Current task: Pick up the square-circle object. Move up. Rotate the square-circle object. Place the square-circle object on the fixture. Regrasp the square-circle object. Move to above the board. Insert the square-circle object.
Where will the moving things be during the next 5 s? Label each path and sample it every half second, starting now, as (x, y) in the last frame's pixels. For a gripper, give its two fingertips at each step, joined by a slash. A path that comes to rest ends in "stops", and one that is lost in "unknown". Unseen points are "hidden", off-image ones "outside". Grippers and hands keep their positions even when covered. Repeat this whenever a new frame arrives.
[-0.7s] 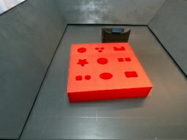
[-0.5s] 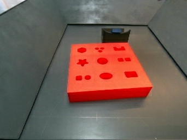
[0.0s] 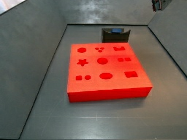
blue square-circle peg: (116, 31) (116, 31) (116, 31) (116, 31) hidden hidden (131, 0) hidden hidden hidden (95, 0)
gripper: outside (127, 7)/(108, 7) (124, 21)/(107, 21) (123, 31)/(107, 31) (122, 28)/(114, 28) (131, 12)/(123, 12) outside outside outside outside outside

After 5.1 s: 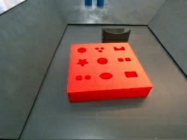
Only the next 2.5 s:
blue square-circle peg: (95, 0) (95, 16) (92, 43) (89, 51) (86, 58) (82, 62)
gripper: outside (106, 14)/(88, 14) (101, 42)/(85, 43) (98, 53)/(84, 54) (95, 56)/(80, 58) (90, 60)/(75, 62)

